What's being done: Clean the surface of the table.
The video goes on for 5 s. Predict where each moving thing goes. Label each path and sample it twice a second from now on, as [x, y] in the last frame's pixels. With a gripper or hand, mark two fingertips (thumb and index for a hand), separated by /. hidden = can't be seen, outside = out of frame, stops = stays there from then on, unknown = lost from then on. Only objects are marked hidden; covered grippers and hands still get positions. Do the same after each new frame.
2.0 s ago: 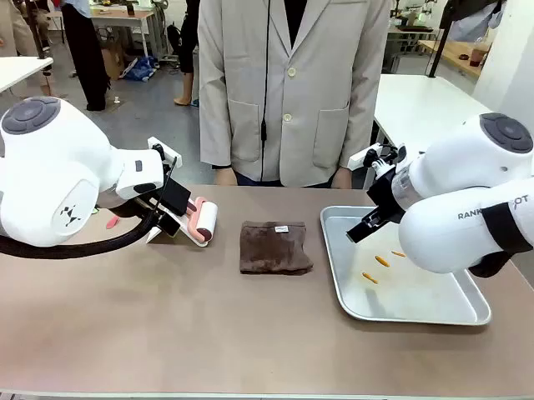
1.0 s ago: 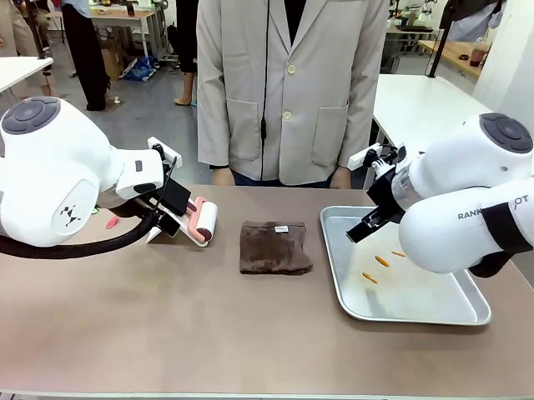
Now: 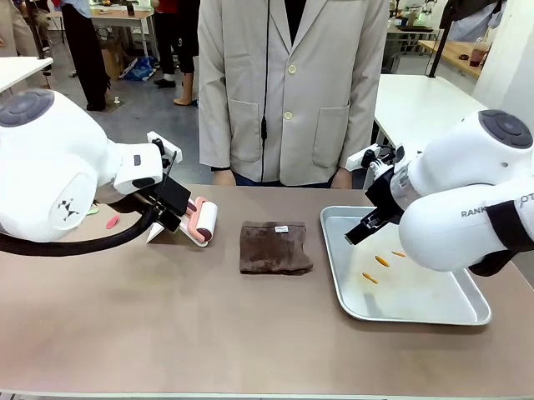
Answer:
robot's left gripper: [174, 229]/[145, 211] [134, 201]/[102, 188] [41, 159]/[30, 171] outside outside outside outside [72, 134]/[63, 152] [120, 149]/[96, 158] [136, 183]/[111, 191] [128, 140]/[104, 155]
robot's right gripper: [376, 219]/[349, 238] [419, 204]/[388, 214] [483, 199]/[466, 178] outside outside outside outside [488, 169]/[465, 143] [368, 213]/[333, 210] [314, 219]/[278, 217] [305, 241]/[270, 241]

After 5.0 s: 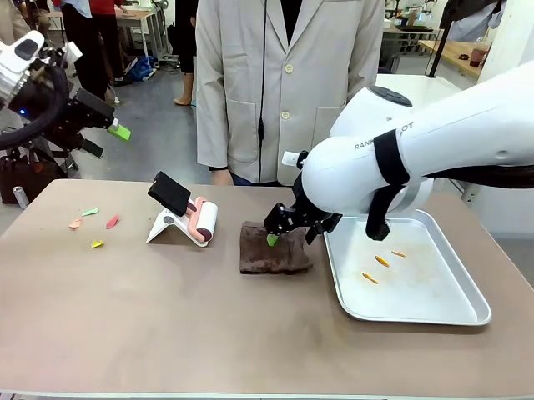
robot's left gripper: [128, 140]/[104, 155] [129, 151]/[104, 165] [133, 153]/[109, 167] [148, 153]/[127, 170] [163, 169]/[140, 187] [171, 180]/[147, 200] [174, 179]/[151, 199] [175, 178]/[152, 199] [175, 180]/[154, 198] [175, 185]/[161, 198] [173, 191]/[167, 196]
robot's right gripper: [305, 241]/[270, 241] [300, 234]/[265, 234] [302, 237]/[266, 237] [305, 241]/[270, 239] [301, 239]/[267, 237] [304, 238]/[270, 235] [306, 239]/[272, 237] [307, 246]/[271, 246] [308, 245]/[272, 245] [292, 247]/[286, 247] [292, 245]/[284, 245]

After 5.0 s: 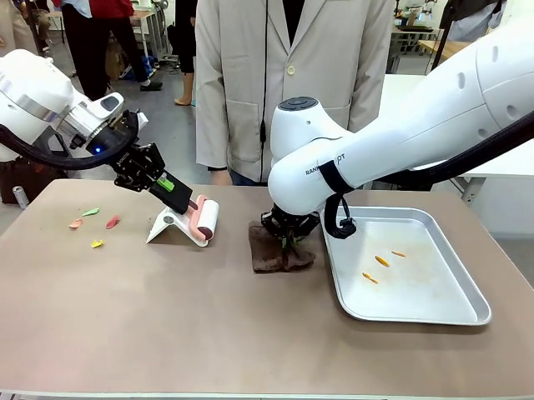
pink lint roller with black handle: [187, 206] [183, 195] [139, 175] [85, 154] [35, 162] [7, 197] [4, 207] stops
brown folded cloth: [279, 248] [278, 247] [280, 227] [282, 203] [396, 202] [487, 189] [504, 194] stops
human hand on the right: outside outside outside outside outside [332, 192]/[337, 202] [331, 192]/[336, 202] [330, 191]/[335, 201] [328, 182]/[331, 193] [333, 171]/[342, 188] [344, 174]/[369, 198]
robot's left gripper: [173, 191]/[167, 196] [170, 184]/[165, 189] [137, 151]/[135, 158] [54, 142]/[58, 152] outside outside outside outside stops
robot's right gripper: [292, 245]/[284, 245] [289, 244]/[284, 244] [283, 226]/[279, 223] [290, 192]/[289, 187] [418, 183]/[421, 177] [510, 178]/[513, 172] [517, 184]/[520, 178] stops

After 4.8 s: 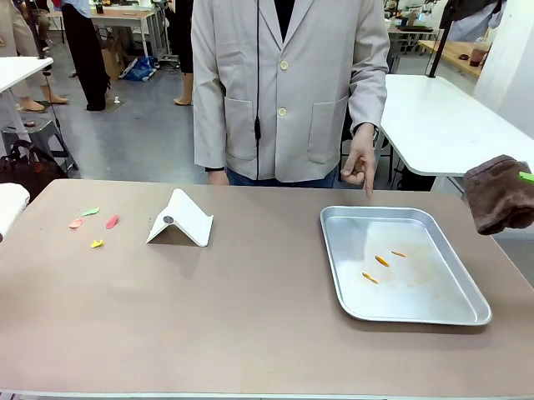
brown folded cloth: [502, 194] [502, 194] [498, 196] [452, 201] [450, 222] [448, 244] [434, 250] [417, 253] [397, 256] [377, 260] [356, 264]
human hand on the left: [228, 193]/[222, 202] [225, 192]/[219, 202] [224, 192]/[219, 202] [224, 192]/[218, 202] [224, 192]/[218, 202] [224, 193]/[218, 203] [221, 193]/[215, 203] [218, 193]/[212, 203] [216, 195]/[211, 204] [215, 197]/[210, 206] [214, 199]/[209, 208]
human hand on the right: [344, 173]/[369, 198] [344, 174]/[370, 198] [343, 173]/[370, 198] [341, 173]/[368, 198] [341, 174]/[368, 199] [341, 176]/[367, 201] [337, 173]/[363, 198] [332, 170]/[357, 193] [329, 174]/[349, 194] [328, 182]/[340, 197] [326, 190]/[331, 200]
robot's right gripper: [516, 183]/[519, 177] [516, 183]/[519, 177] [511, 185]/[514, 179] [460, 192]/[458, 189] [447, 213]/[443, 212] [449, 238]/[444, 238] [437, 244]/[433, 244] [411, 247]/[407, 247] [384, 254]/[380, 254] [353, 260]/[350, 260] [341, 261]/[338, 261]

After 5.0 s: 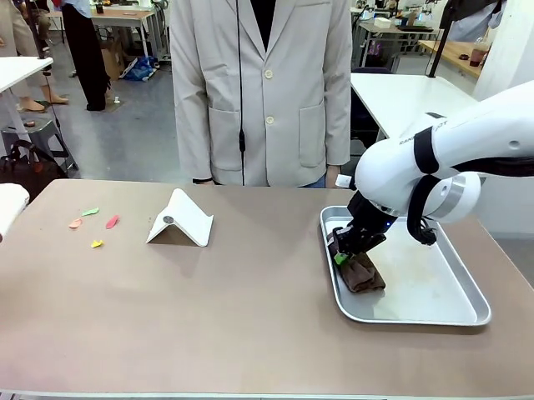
brown folded cloth: [356, 264] [364, 261] [393, 258] [417, 255] [412, 236] [402, 212] [461, 199] [510, 197] [528, 200] stops
human hand on the left: [214, 199]/[209, 208] [223, 195]/[217, 205] [240, 192]/[235, 202] [246, 191]/[241, 201] [241, 192]/[235, 202] [234, 193]/[228, 203] [232, 195]/[226, 205] stops
human hand on the right: [326, 190]/[331, 200] [326, 191]/[331, 201] [336, 191]/[341, 201] [342, 192]/[347, 202] [338, 193]/[343, 203] [332, 193]/[337, 203] [330, 194]/[335, 204] [327, 194]/[332, 204] stops
robot's right gripper: [341, 261]/[338, 261] [351, 258]/[348, 258] [385, 251]/[381, 251] [419, 249]/[414, 248] [418, 230]/[415, 228] [409, 202]/[408, 198] [458, 189]/[459, 185] outside outside stops

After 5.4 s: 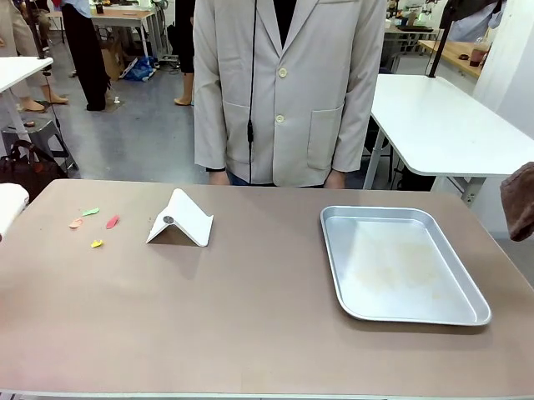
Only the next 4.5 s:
pink lint roller with black handle: [4, 208] [6, 208] [8, 209] [16, 213] [26, 215] [30, 211] [35, 214] [45, 213] [58, 211] [85, 208]
peach paper scrap: [76, 223] [76, 223] [76, 223] [76, 223] [76, 223] [76, 223] [76, 223] hidden hidden [127, 211]
green paper scrap: [90, 212] [90, 212] [90, 212] [90, 212] [90, 212] [90, 212] [90, 212] [90, 212] [90, 212] [121, 198]
robot's left gripper: outside outside outside outside outside outside [2, 202]/outside [10, 203]/[6, 210] [31, 200]/[27, 207] [59, 197]/[55, 204]

